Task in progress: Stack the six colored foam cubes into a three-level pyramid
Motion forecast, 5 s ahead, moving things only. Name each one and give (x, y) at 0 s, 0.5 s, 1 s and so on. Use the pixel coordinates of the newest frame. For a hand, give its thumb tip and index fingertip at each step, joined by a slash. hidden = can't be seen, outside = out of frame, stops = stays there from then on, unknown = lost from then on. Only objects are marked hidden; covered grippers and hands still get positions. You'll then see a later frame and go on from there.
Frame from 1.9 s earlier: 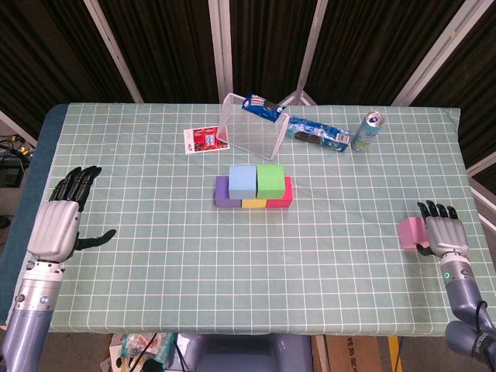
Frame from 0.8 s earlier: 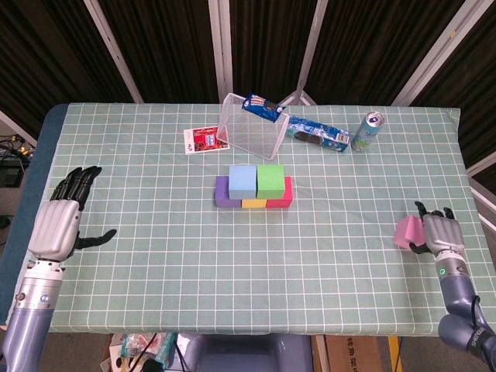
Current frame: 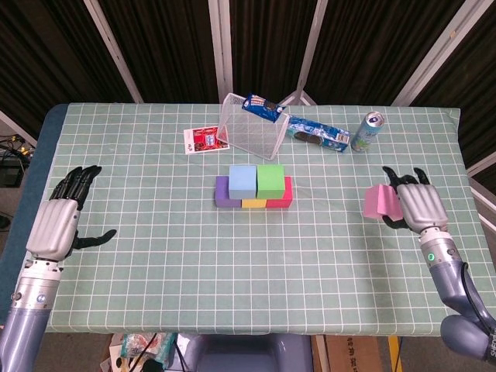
pink foam cube: (382, 203) (325, 160) (283, 166) (272, 167) (263, 169) (258, 170) (257, 170) (258, 170) stops
left robot hand: (115, 231)/(101, 167) (109, 228)/(94, 164) stops
right robot hand: (384, 216)/(384, 167) (331, 176)/(314, 122) (288, 180)/(270, 129) (273, 180)/(260, 130) (261, 181)/(252, 131) (256, 182)/(246, 133) (253, 181)/(244, 133) (255, 182)/(246, 133) stops

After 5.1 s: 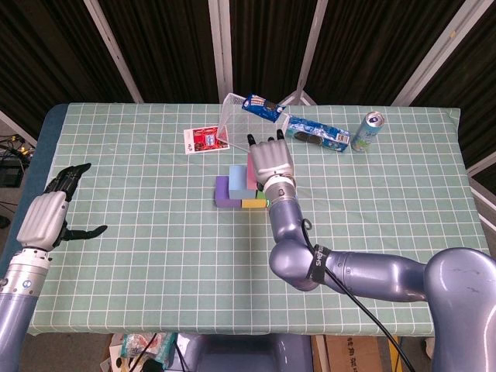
left robot hand: (107, 226)/(91, 164) (107, 227)/(91, 165) (107, 227)/(91, 165) (107, 227)/(91, 165) (106, 227)/(91, 165) (107, 229)/(92, 167) (112, 231)/(98, 171) (127, 230)/(116, 173) (153, 230)/(148, 175) (183, 232)/(183, 180) (197, 231)/(198, 180)
right robot hand: (258, 184)/(249, 135) (258, 184)/(248, 135) (257, 185)/(248, 136) (258, 187)/(249, 137) (260, 190)/(250, 140) (293, 188)/(289, 137) (356, 198)/(361, 145) (390, 219)/(399, 168) (394, 222)/(404, 172) stops

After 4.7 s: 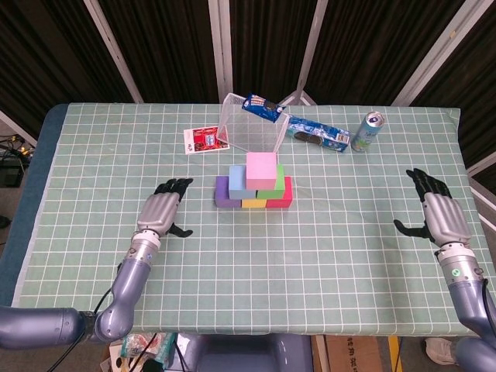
left robot hand: (192, 232)/(192, 180) (200, 231)/(202, 180) (208, 231)/(211, 181) (214, 231)/(217, 181) (216, 231)/(219, 181) (218, 231)/(222, 181) (220, 231)/(224, 181) (221, 231)/(226, 182) (223, 231)/(227, 182) stops

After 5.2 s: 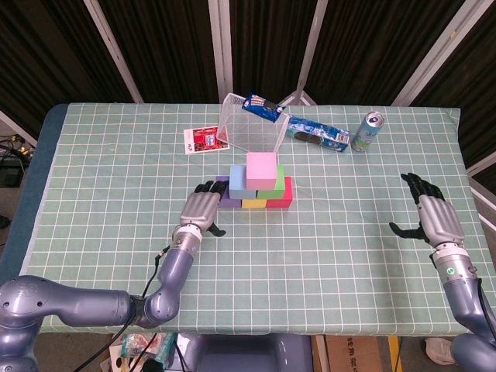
left robot hand: (226, 232)/(229, 181) (227, 232)/(231, 182) (221, 231)/(226, 181) (222, 228)/(226, 178) (226, 226)/(230, 177) (226, 226)/(231, 177) (227, 226)/(231, 177) (229, 226)/(232, 176) (223, 226)/(226, 177) (201, 223)/(201, 173) (183, 226)/(181, 176)

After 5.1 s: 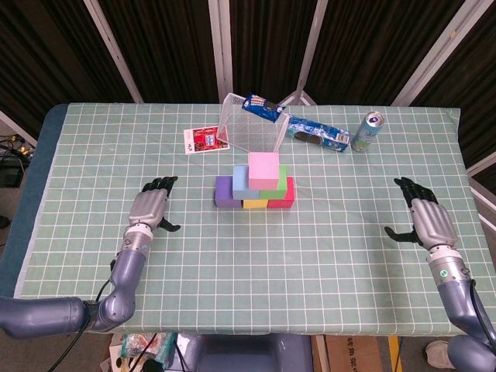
left robot hand: (180, 226)/(177, 177) (189, 230)/(189, 183) (198, 233)/(199, 186) (204, 234)/(205, 187) (210, 235)/(212, 188) (213, 234)/(215, 188) (215, 235)/(216, 188) (214, 235)/(216, 189) (209, 235)/(211, 189) (186, 233)/(186, 183) (119, 239)/(106, 183)
right robot hand: (385, 227)/(394, 179) (387, 226)/(397, 178) (388, 226)/(398, 177) (388, 225)/(399, 177) (389, 225)/(400, 177) (389, 226)/(400, 177) (388, 226)/(399, 178) (388, 226)/(398, 179) (387, 226)/(397, 179) (387, 225)/(398, 177) (391, 223)/(404, 173)

